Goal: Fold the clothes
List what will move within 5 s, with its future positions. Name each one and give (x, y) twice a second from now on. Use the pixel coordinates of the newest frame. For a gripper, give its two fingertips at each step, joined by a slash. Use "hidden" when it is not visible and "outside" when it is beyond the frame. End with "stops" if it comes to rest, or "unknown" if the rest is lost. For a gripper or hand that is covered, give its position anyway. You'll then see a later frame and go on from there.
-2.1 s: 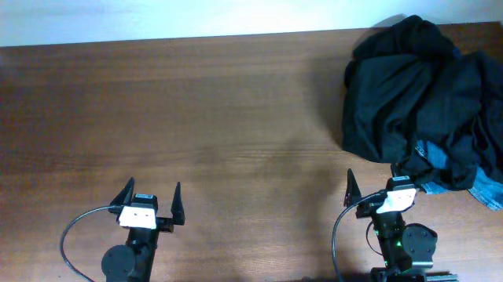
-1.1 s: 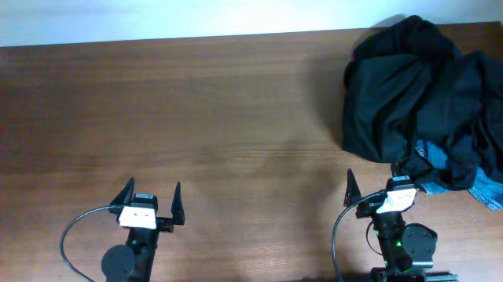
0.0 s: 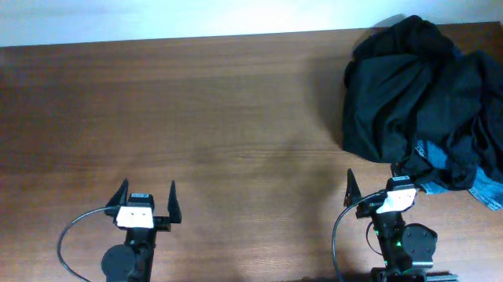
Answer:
black trousers: (428, 110) (428, 110) (428, 110) (428, 110) (428, 110) (428, 110) (428, 110) (428, 110) (422, 109) (408, 106) (355, 105)
robot's left gripper: (127, 181)/(171, 182) (123, 182)/(167, 181) (121, 177)/(166, 177) (125, 145)/(171, 150) (158, 88)/(194, 93) (191, 96)/(221, 102) (197, 94)/(234, 97) (171, 102)/(209, 97) (169, 102)/(207, 97) (169, 102)/(207, 97) (119, 94)/(160, 82)
robot's right gripper: (352, 170)/(393, 165) (352, 170)/(393, 165) (352, 170)/(393, 165) (361, 143)/(406, 137) (358, 104)/(399, 103) (356, 115)/(395, 116) (365, 97)/(404, 101) (346, 101)/(377, 108) (362, 110)/(363, 111) (351, 66)/(352, 66) (258, 28)/(258, 28)

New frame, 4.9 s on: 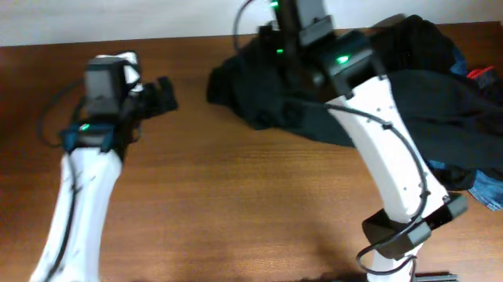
black trousers: (360, 106) (334, 105) (321, 111) (316, 112) (314, 113) (314, 113) (313, 114) (281, 112) (236, 126) (202, 136) (178, 145)
robot's left gripper: (131, 96)/(170, 85) (105, 101)/(147, 86) (102, 102)/(144, 87) (135, 114)/(171, 103) (190, 138)/(213, 136) (190, 129)/(214, 131) (203, 128)/(203, 128) (156, 76)/(156, 76) (66, 79)/(67, 79) (35, 105)/(35, 105) outside/(13, 108)
robot's right gripper: (270, 30)/(271, 30) (191, 40)/(191, 40) (179, 34)/(226, 24) (291, 23)/(341, 22) (331, 41)/(377, 44) (329, 42)/(375, 44) (329, 42)/(375, 44) (329, 43)/(375, 44) (325, 55)/(369, 55) (323, 57)/(366, 55) (319, 55)/(362, 53)

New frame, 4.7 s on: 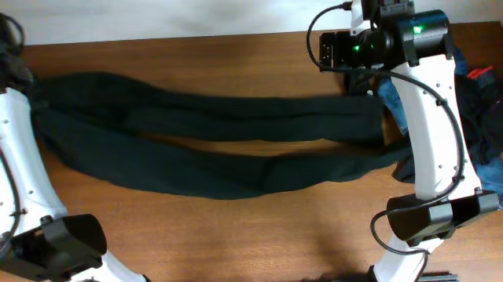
black trousers: (190, 138) (169, 150) stops
robot's left gripper: (11, 107)/(11, 107) outside/(33, 102) (14, 100)/(58, 86) (75, 87)/(112, 80) (109, 78)/(145, 76) (110, 77)/(146, 75) (111, 77)/(147, 75) (112, 75)/(148, 73) stops
robot's right gripper: (322, 55)/(365, 53) (319, 55)/(361, 53) (320, 65)/(362, 63) (341, 76)/(379, 79) (337, 85)/(371, 88) (345, 91)/(375, 95) (349, 93)/(365, 96) (360, 79)/(361, 79) (363, 55)/(378, 58) (350, 95)/(373, 103) (347, 97)/(361, 102)

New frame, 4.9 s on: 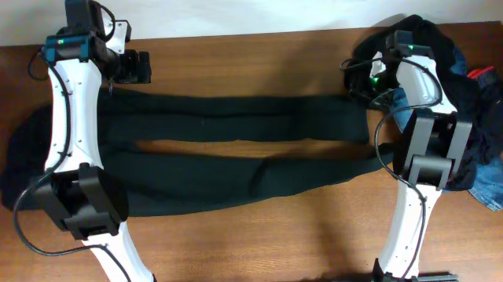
black trousers: (167, 152) (172, 145) (179, 142) (187, 143) stops
robot's left gripper: (113, 72)/(150, 71) (113, 72)/(150, 71) (113, 71)/(149, 70) (113, 71)/(149, 70) (107, 80)/(148, 80) (100, 85)/(145, 84) (101, 76)/(146, 75) (122, 118)/(161, 116) (68, 141)/(107, 127) (67, 139)/(102, 129) (76, 143)/(97, 137)
robot's right gripper: (346, 100)/(365, 107) (354, 91)/(354, 91) (378, 31)/(378, 31) (376, 34)/(411, 43) (379, 59)/(418, 70) (391, 78)/(436, 89) (376, 172)/(418, 185) (368, 175)/(408, 187) (362, 166)/(400, 177) (344, 164)/(382, 170) (343, 161)/(381, 168)

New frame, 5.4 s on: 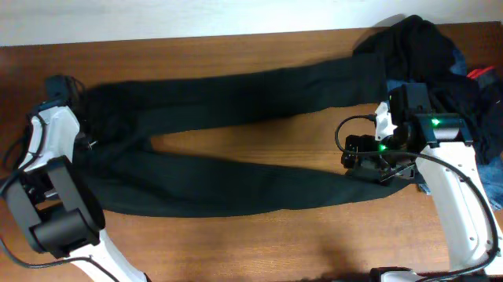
black trousers: (187, 143) (187, 143) (187, 143) (174, 146) (166, 147) (165, 147) (165, 147) (165, 147) (165, 147) (167, 147) (173, 146)
robot's left gripper: (76, 153)/(97, 140) (73, 147)/(91, 130) (88, 160)/(93, 154) (73, 154)/(73, 154) (44, 168)/(66, 142) (39, 139)/(64, 111) (86, 109)/(119, 93) (98, 104)/(133, 92) stops
robot's right gripper: (343, 160)/(381, 166) (343, 160)/(381, 166) (343, 160)/(381, 166) (341, 160)/(379, 166) (341, 163)/(379, 169) (341, 156)/(378, 161) (333, 158)/(363, 160) (339, 150)/(364, 148) (340, 158)/(360, 155) (350, 155)/(350, 155) (373, 133)/(373, 133)

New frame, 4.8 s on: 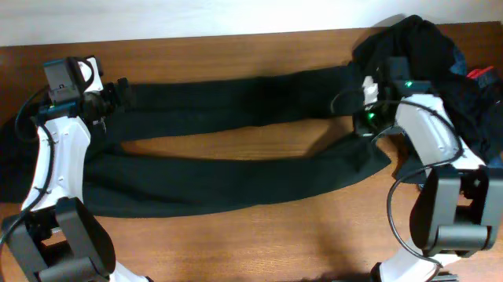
robot's left gripper: (97, 103)/(132, 91) (97, 102)/(132, 89) (96, 99)/(131, 87) (98, 89)/(134, 81) (130, 83)/(171, 85) (111, 57)/(157, 59) (122, 73)/(164, 73) (124, 75)/(165, 75) (132, 77)/(172, 78) stops
robot's right gripper: (362, 131)/(363, 131) (389, 150)/(394, 151) (376, 134)/(412, 147) (362, 125)/(396, 137) (346, 88)/(385, 91) (344, 56)/(385, 56) (334, 55)/(370, 55) (343, 62)/(375, 63) (337, 63)/(359, 63) (349, 58)/(349, 58) (381, 37)/(381, 37)

